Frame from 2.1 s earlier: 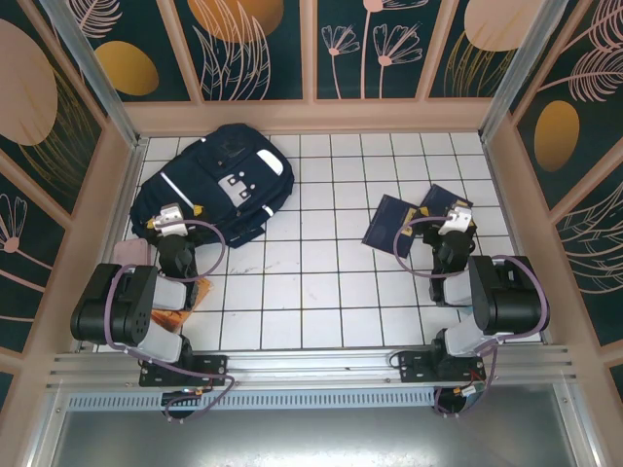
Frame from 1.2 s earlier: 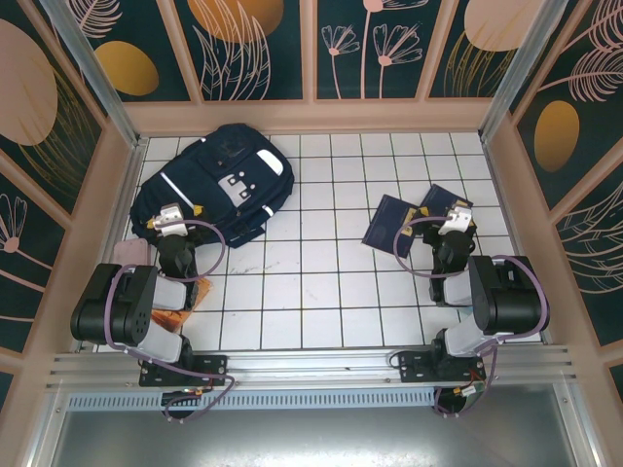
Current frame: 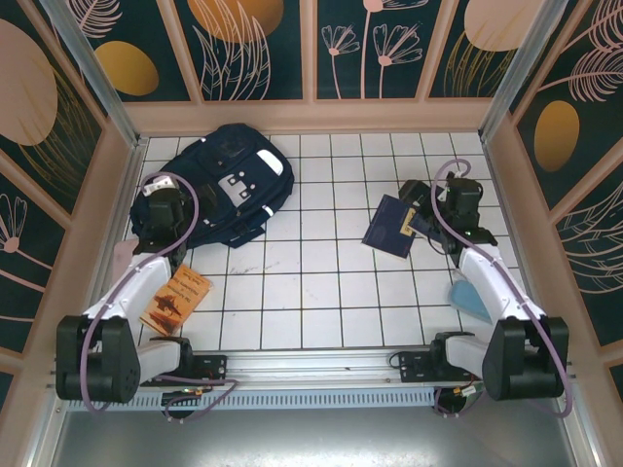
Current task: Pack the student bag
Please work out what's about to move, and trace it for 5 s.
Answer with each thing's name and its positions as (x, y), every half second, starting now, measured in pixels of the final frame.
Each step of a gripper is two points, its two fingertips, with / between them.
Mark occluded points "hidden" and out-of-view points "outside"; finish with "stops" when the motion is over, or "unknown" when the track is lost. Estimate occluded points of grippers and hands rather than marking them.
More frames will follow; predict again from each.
navy backpack: (214, 189) (214, 189) (238, 188) (272, 193) (277, 204) (276, 215) (275, 227) (274, 232) (274, 232) (272, 230) (269, 227)
left gripper: (185, 212)/(212, 200) (197, 222)/(217, 209) (252, 219)/(267, 205) (309, 213)/(318, 200) (307, 210)/(314, 199) (306, 229)/(311, 220) (304, 247)/(307, 242) (305, 255)/(307, 248) (310, 266)/(313, 258) stops
right gripper: (403, 197)/(413, 190) (381, 211)/(388, 204) (377, 214)/(383, 207) (369, 216)/(374, 208) (353, 220)/(357, 213) (348, 226)/(350, 219) (342, 232)/(344, 225) (338, 240)/(339, 235) (343, 239)/(344, 234) (347, 236)/(349, 229) (348, 234)/(349, 228)

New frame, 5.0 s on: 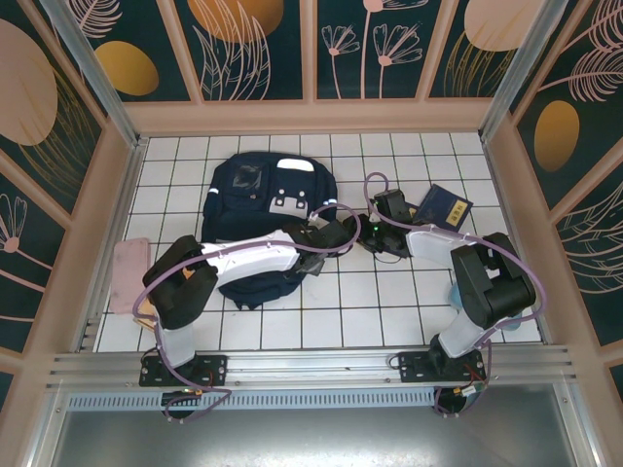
navy backpack: (269, 227) (269, 227) (266, 224) (263, 219) (263, 214) stops
left gripper: (310, 267)/(313, 263) (304, 270)/(308, 267) (302, 270)/(306, 266) (294, 256)/(298, 252) (286, 245)/(290, 241) (284, 244)/(288, 240) stops
right gripper: (348, 234)/(349, 228) (347, 234)/(349, 228) (347, 234)/(349, 228) (345, 230)/(346, 222) (335, 226)/(335, 212) (326, 225)/(329, 208) (324, 221)/(328, 205) (323, 218)/(327, 202) (321, 218)/(324, 204) (319, 219)/(321, 211) (319, 218)/(320, 215)

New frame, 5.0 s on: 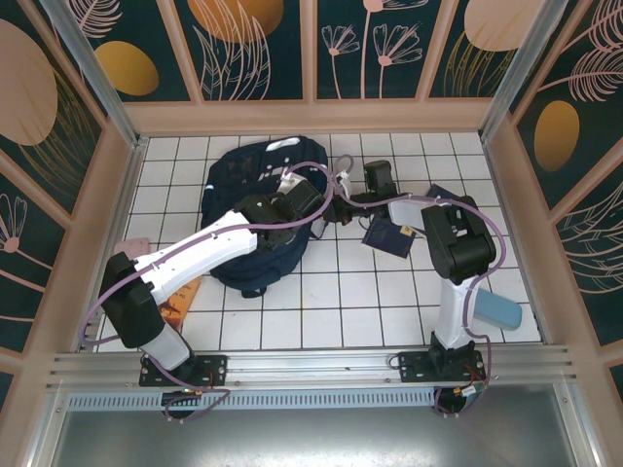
navy backpack: (264, 212) (270, 216) (283, 211) (293, 207) (293, 208) (293, 208) (290, 205) (289, 201) stops
left gripper: (282, 240)/(286, 236) (288, 238)/(292, 234) (305, 225)/(310, 221) (316, 219)/(324, 214) (303, 240)/(317, 232) (304, 244)/(316, 236) (306, 236)/(310, 232) (302, 226)/(305, 222) (293, 222)/(297, 218) (295, 222)/(299, 218) (298, 220)/(302, 216)
right gripper: (319, 218)/(320, 215) (325, 233)/(326, 231) (338, 238)/(339, 234) (349, 242)/(350, 237) (350, 243)/(350, 234) (350, 243)/(350, 234) (349, 240)/(349, 231) (346, 237)/(346, 228) (342, 232)/(342, 223) (348, 224)/(348, 215) (344, 228)/(343, 221)

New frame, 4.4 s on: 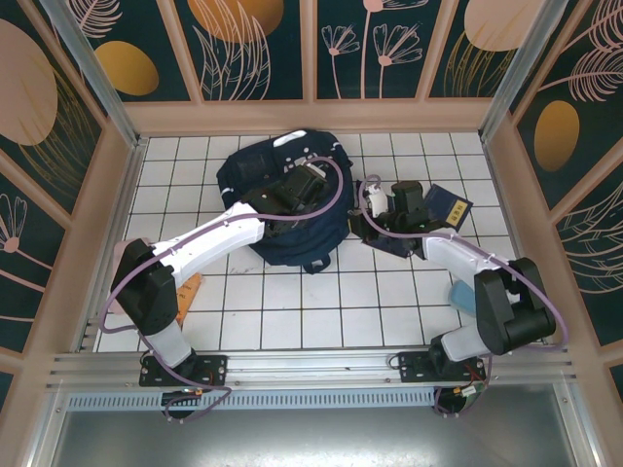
navy backpack: (288, 197) (288, 197) (287, 197) (291, 197) (298, 196) stops
left gripper: (294, 222)/(298, 218) (298, 220)/(302, 216) (301, 219)/(305, 215) (309, 210)/(313, 206) (319, 195)/(323, 193) (322, 198)/(327, 194) (322, 204)/(328, 198) (313, 215)/(319, 207) (298, 230)/(301, 219) (295, 241)/(296, 229) (299, 248)/(300, 239)
right gripper: (349, 223)/(349, 214) (344, 227)/(344, 220) (340, 232)/(340, 225) (331, 237)/(330, 232) (318, 243)/(318, 238) (319, 247)/(320, 241) (323, 251)/(325, 244) (331, 244)/(331, 236) (341, 228)/(339, 221) (342, 219)/(339, 213) (337, 215)/(336, 209)

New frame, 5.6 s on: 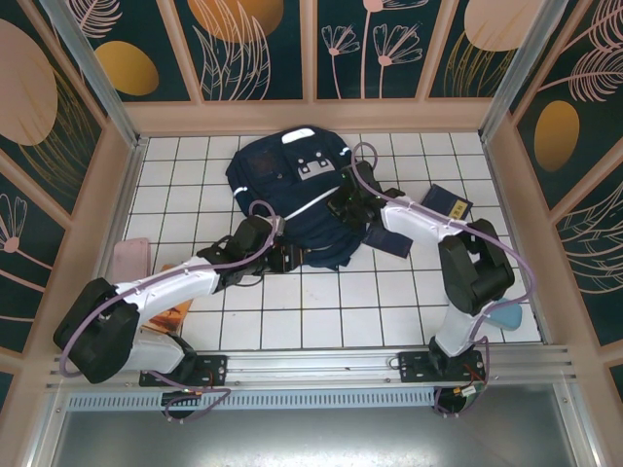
navy backpack: (301, 197) (301, 197) (301, 197) (302, 197) (303, 197) (303, 198) (301, 200) (302, 200) (282, 201) stops
dark blue book with yellow label: (392, 226) (392, 226) (392, 226) (392, 226) (392, 226) (392, 226) (392, 226) (392, 226) (392, 226) (384, 237) (374, 251)
left gripper: (304, 257)/(305, 250) (306, 258)/(307, 254) (308, 257)/(309, 254) (300, 255)/(301, 252) (286, 253)/(287, 250) (271, 236)/(272, 233) (267, 234)/(265, 221) (283, 226)/(281, 211) (290, 219)/(287, 206) (296, 221)/(293, 208) (302, 225)/(300, 212)
right gripper: (332, 209)/(331, 205) (330, 203)/(329, 199) (329, 199)/(328, 196) (330, 198)/(330, 194) (333, 197)/(332, 193) (327, 195)/(326, 191) (335, 212)/(337, 201) (358, 215)/(360, 206) (333, 220)/(334, 213) (335, 230)/(337, 222) (348, 240)/(350, 232)

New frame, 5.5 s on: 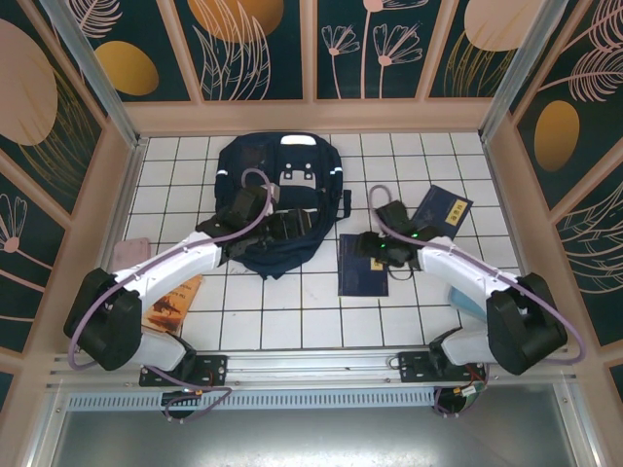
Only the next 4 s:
dark blue book with yellow label: (363, 265) (363, 265) (362, 265) (359, 264) (361, 264) (362, 263) (352, 259) (341, 255) (334, 213)
left gripper: (308, 229)/(307, 216) (333, 252)/(331, 240) (347, 266)/(347, 258) (343, 265)/(347, 259) (345, 259)/(348, 253) (347, 252)/(349, 247) (337, 252)/(340, 247) (328, 252)/(332, 247) (321, 217)/(325, 212)
right gripper: (360, 250)/(362, 242) (377, 259)/(377, 251) (375, 262)/(376, 253) (373, 262)/(374, 254) (372, 263)/(373, 255) (371, 264)/(372, 256) (363, 262)/(362, 255) (355, 261)/(352, 253) (360, 236)/(350, 219)

